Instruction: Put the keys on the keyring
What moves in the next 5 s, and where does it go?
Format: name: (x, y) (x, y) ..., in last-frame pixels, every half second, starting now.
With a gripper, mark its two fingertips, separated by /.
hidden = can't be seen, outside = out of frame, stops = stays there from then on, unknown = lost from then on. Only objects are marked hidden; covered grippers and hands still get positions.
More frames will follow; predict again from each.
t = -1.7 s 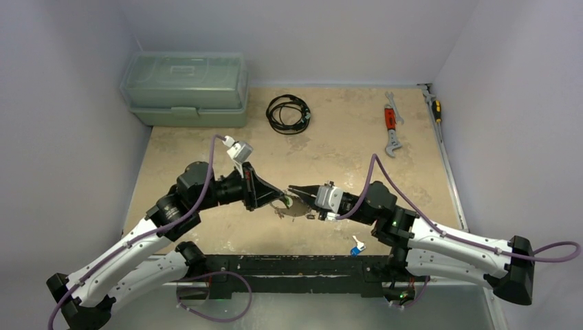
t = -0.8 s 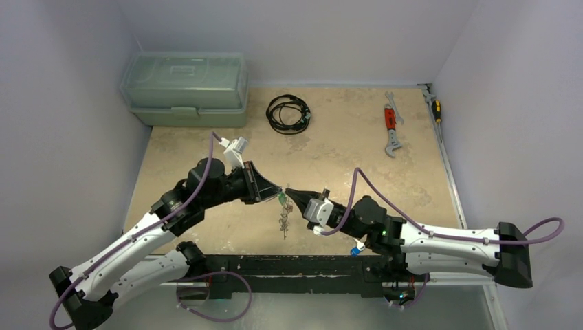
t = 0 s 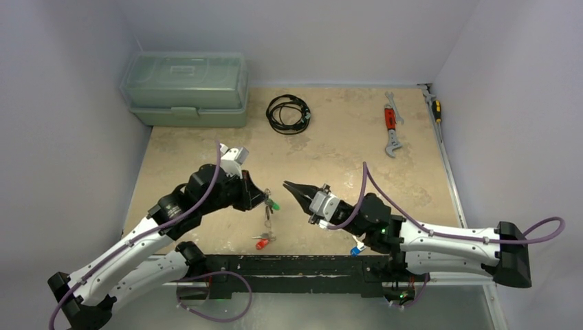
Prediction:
large metal keyring plate: (268, 211) (271, 223) (273, 235) (276, 246) (275, 244) (274, 241) (275, 238) (276, 236) (277, 234) (278, 231) (278, 226)
key with green tag: (273, 205) (271, 217) (269, 230) (268, 241) (269, 238) (269, 234) (270, 231) (269, 229) (269, 228) (269, 225) (269, 221)
key with red tag: (263, 242) (270, 246) (277, 250) (283, 255) (279, 253) (276, 251) (276, 249) (279, 247) (282, 244) (283, 241) (283, 238)
key with black tag: (268, 232) (274, 242) (280, 252) (285, 262) (280, 261) (276, 260) (277, 259) (280, 255) (284, 252) (285, 249) (285, 247)
robot's left gripper: (266, 195)/(267, 196) (269, 193)/(270, 194) (267, 218)/(267, 219) (270, 231)/(270, 232) (271, 232)/(270, 234) (273, 227)/(273, 229) (274, 225)/(274, 227) (274, 222)/(274, 224) (275, 220)/(275, 222) (275, 219)/(275, 221) (272, 213)/(271, 215)
robot's right gripper: (283, 183)/(284, 181) (286, 185)/(299, 155) (291, 198)/(296, 170) (286, 228)/(281, 211) (279, 232)/(274, 222) (278, 228)/(276, 221) (275, 229)/(272, 219) (273, 222)/(271, 216) (275, 223)/(273, 215) (274, 219)/(274, 219) (278, 214)/(278, 214)

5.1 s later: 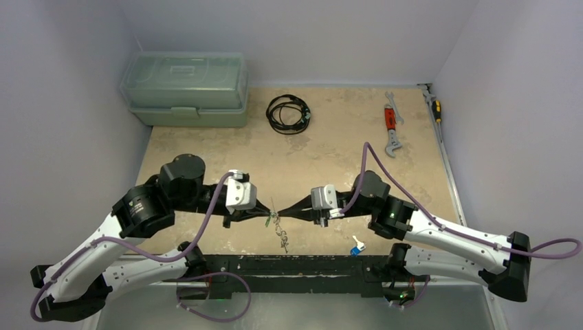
large metal keyring plate: (278, 224) (277, 219) (276, 218) (277, 215) (276, 214) (274, 218) (273, 221) (273, 218) (274, 214) stops
key with green tag: (269, 220) (271, 212) (271, 211) (273, 208) (272, 205) (270, 209) (268, 211) (269, 210) stops
key with red tag: (282, 237) (277, 234) (283, 223) (286, 216) (281, 214) (278, 218) (277, 221) (275, 224) (274, 222) (274, 218) (277, 212)
key with black tag: (285, 246) (277, 243) (268, 239) (268, 237) (272, 237) (272, 242) (273, 245) (273, 241) (272, 236) stops
robot's left gripper: (270, 212)/(270, 213) (264, 194)/(267, 229) (270, 190)/(273, 216) (274, 193)/(277, 206) (267, 198)/(269, 204) (259, 190)/(266, 213) (263, 199)/(260, 218) (268, 211)/(267, 212) (268, 209)/(267, 212) (269, 205)/(268, 212) (273, 199)/(274, 208)
robot's right gripper: (278, 213)/(278, 213) (278, 209)/(278, 209) (276, 209)/(276, 209) (276, 206)/(276, 206) (277, 205)/(277, 205) (276, 206)/(276, 206) (274, 210)/(274, 210) (274, 209)/(274, 209) (275, 202)/(275, 202) stops

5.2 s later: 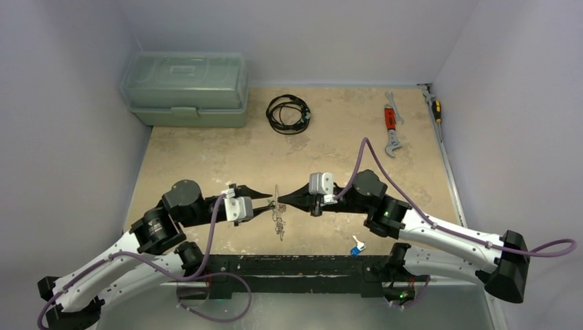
large metal keyring plate: (278, 210) (282, 206) (281, 213) (277, 214) (278, 217) (283, 212) (285, 212) (287, 205) (286, 193) (274, 180) (269, 178)
key with green tag: (271, 204) (276, 201) (276, 202) hidden hidden (279, 205) (284, 207) (286, 200) (285, 188) (279, 174) (273, 176)
key with red tag: (281, 209) (287, 208) (292, 215) (280, 220) (281, 221) (286, 214) (295, 215) (298, 210) (296, 201) (290, 191) (288, 183)
key with black tag: (281, 234) (288, 229) (275, 236) (280, 233) (281, 236) (288, 237) (281, 239) (282, 232) (279, 219) (263, 196) (255, 189)
robot's left gripper: (274, 197)/(275, 206) (279, 199)/(280, 200) (278, 200)/(278, 202) (274, 203)/(275, 204) (275, 198)/(276, 209) (264, 192)/(266, 211) (274, 198)/(275, 211) (274, 189)/(280, 221) (254, 170)/(273, 198) (215, 155)/(246, 163) (204, 155)/(236, 160)
robot's right gripper: (278, 199)/(278, 199) (280, 198)/(280, 198) (277, 203)/(278, 190) (275, 200)/(275, 198) (274, 200)/(274, 200) (280, 198)/(280, 198) (283, 200)/(283, 200) (285, 198)/(285, 198) (286, 182)/(286, 182) (276, 170)/(276, 170) (267, 153)/(267, 153)

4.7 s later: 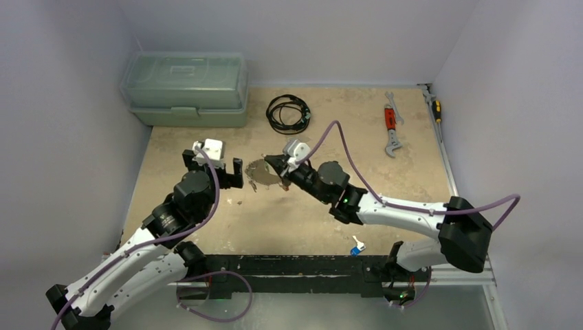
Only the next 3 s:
large metal keyring plate: (265, 172) (272, 183) (279, 192) (285, 198) stops
key with green tag: (271, 167) (275, 184) (281, 200) (288, 211) stops
key with red tag: (284, 186) (292, 181) (297, 177) (296, 175) stops
key with black tag: (253, 186) (257, 191) (261, 202) (263, 213) stops
robot's right gripper: (266, 156)/(266, 156) (273, 183)/(273, 183) (281, 195)/(281, 195) (288, 208)/(291, 205) (285, 194)/(305, 184) (296, 183)/(316, 174) (332, 170)/(356, 170)

